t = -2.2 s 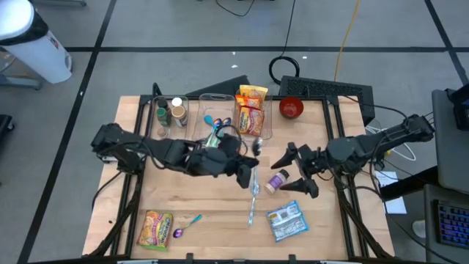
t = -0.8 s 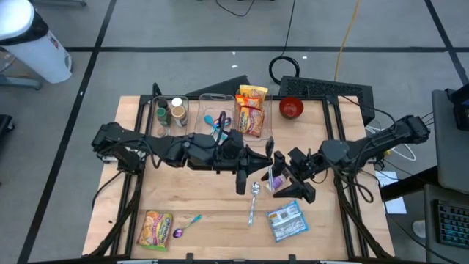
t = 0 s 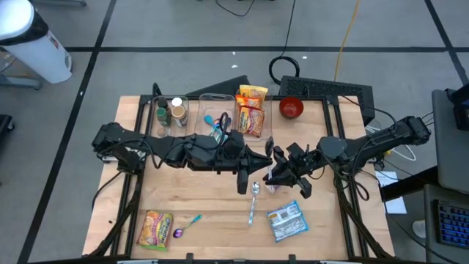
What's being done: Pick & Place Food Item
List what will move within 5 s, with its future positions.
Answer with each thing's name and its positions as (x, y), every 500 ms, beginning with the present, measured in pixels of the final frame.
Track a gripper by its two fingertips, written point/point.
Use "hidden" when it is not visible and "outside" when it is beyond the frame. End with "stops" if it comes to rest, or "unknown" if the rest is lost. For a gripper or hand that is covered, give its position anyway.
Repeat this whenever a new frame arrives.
large silver spoon: (270, 162) (270, 160) (272, 151) (272, 145) (272, 140) (246, 120) (223, 109) (217, 118) (217, 125) stops
robot's left gripper: (272, 159)/(272, 160) (273, 153)/(274, 158) (273, 144)/(276, 153) (275, 146)/(277, 150) (277, 147)/(278, 149) (254, 128)/(255, 129) (217, 120)/(218, 120) (218, 119)/(219, 120) (212, 123)/(213, 124) (212, 131)/(214, 132) (213, 130)/(215, 130)
robot's right gripper: (265, 182)/(264, 181) (265, 180)/(263, 178) (267, 167)/(266, 166) (265, 164)/(264, 163) (266, 165)/(262, 160) (276, 149)/(271, 139) (282, 147)/(278, 138) (279, 152)/(275, 145) (280, 154)/(278, 147) (280, 149)/(279, 142) (277, 148)/(277, 141)

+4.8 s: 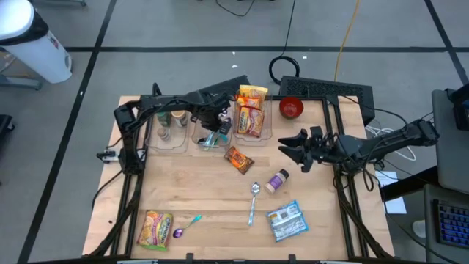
robot's left gripper: (213, 131)/(215, 131) (212, 133)/(214, 134) (212, 133)/(215, 135) (215, 128)/(220, 130) (219, 109)/(223, 113) (246, 153)/(246, 162) (247, 157)/(247, 165) (246, 134)/(246, 138) (241, 153)/(242, 159) (242, 155)/(243, 159) (243, 158)/(244, 162)
robot's right gripper: (279, 147)/(278, 141) (274, 150)/(274, 143) (273, 151)/(274, 144) (273, 151)/(274, 144) (274, 150)/(274, 144) (274, 146)/(274, 141) (268, 152)/(268, 147) (271, 157)/(268, 153) (288, 179)/(281, 170) (302, 190)/(294, 178) (306, 201)/(305, 192)

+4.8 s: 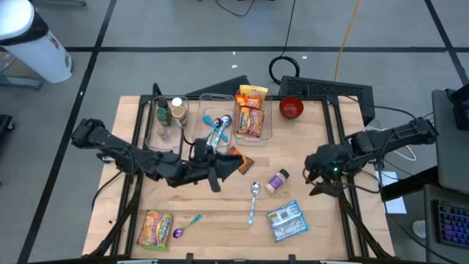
blue snack packet: (287, 221) (287, 221) (287, 221) (287, 221) (285, 214) (282, 194) (277, 153) (269, 123) (254, 116) (255, 113) (256, 111)
robot's left gripper: (243, 157)/(244, 162) (243, 158)/(244, 163) (251, 163)/(253, 166) (260, 163)/(262, 166) (260, 160)/(262, 162) (262, 162)/(263, 165) (260, 143)/(264, 148) (265, 133)/(271, 138) (249, 125)/(255, 130) (249, 120)/(255, 124) (250, 116)/(257, 121)
robot's right gripper: (310, 195)/(306, 184) (305, 204)/(306, 197) (299, 206)/(301, 200) (296, 208)/(298, 203) (292, 207)/(292, 207) (284, 187)/(284, 187) (284, 132)/(284, 132) (273, 106)/(273, 106) (260, 103)/(260, 103) (260, 101)/(260, 101) (261, 98)/(261, 98)

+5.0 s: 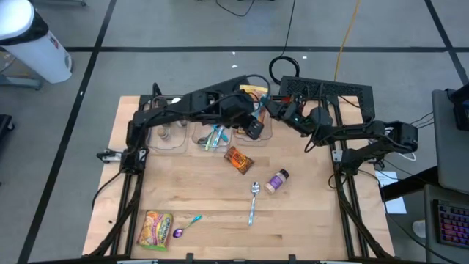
blue snack packet: (256, 111) (256, 111) (254, 112) (243, 120) (229, 137) (229, 146) (230, 155) (230, 162) (230, 161) (233, 155) (232, 140)
robot's left gripper: (250, 116)/(257, 121) (252, 119)/(255, 122) (255, 123)/(255, 123) (241, 125)/(241, 125) (227, 142)/(227, 142) (225, 162)/(225, 162) (224, 170)/(224, 170) (226, 166)/(226, 166) (227, 163)/(227, 164) (228, 153)/(229, 154) (228, 138)/(228, 147)
robot's right gripper: (261, 98)/(261, 98) (261, 99)/(261, 99) (260, 101)/(259, 101) (269, 108)/(263, 105) (266, 131)/(259, 119) (242, 156)/(236, 144) (231, 156)/(226, 144) (232, 163)/(229, 154) (232, 159)/(232, 159) (232, 155)/(232, 155) (236, 136)/(236, 136)

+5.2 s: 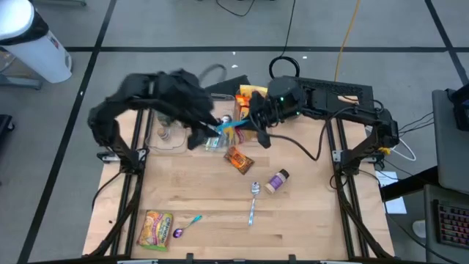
blue snack packet: (232, 133) (238, 127) (245, 122) (246, 121) (247, 125) (248, 128) (249, 128) (249, 129) stops
robot's left gripper: (219, 126)/(220, 136) (183, 100)/(185, 110) (191, 128)/(190, 140) (207, 148)/(206, 161) (210, 147)/(209, 161) (210, 145)/(209, 158) (210, 144)/(210, 157) (210, 144)/(210, 157) (210, 144)/(210, 157) (215, 140)/(215, 154) (207, 160)/(207, 172)
robot's right gripper: (236, 129)/(236, 129) (241, 115)/(241, 115) (245, 117)/(245, 117) (246, 113)/(246, 113) (247, 120)/(247, 120) (247, 124)/(247, 124) (249, 124)/(249, 124) (249, 125)/(249, 124) (247, 118)/(249, 115) (264, 101)/(266, 96) (278, 115)/(277, 111)

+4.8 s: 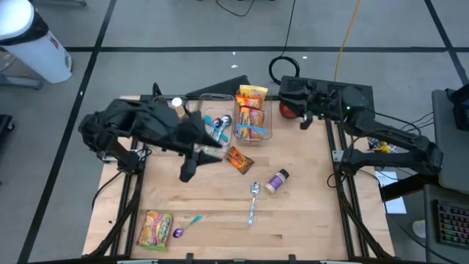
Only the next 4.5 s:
small iridescent spoon: (187, 227) (187, 227) (187, 227) (187, 227) (187, 227) (187, 227) (187, 227) (189, 226) (193, 223) (197, 221)
robot's left gripper: (223, 146)/(222, 160) (199, 180)/(200, 192) (192, 199)/(196, 210) (195, 204)/(199, 213) (189, 216)/(195, 224) (186, 221)/(191, 229) (184, 222)/(190, 230) (183, 224)/(187, 229) (184, 228)/(184, 229) (195, 222)/(195, 222)
robot's right gripper: (280, 98)/(280, 94) (266, 145)/(265, 141) (253, 176)/(251, 171) (259, 185)/(258, 180) (264, 187)/(263, 182) (264, 186)/(263, 181) stops

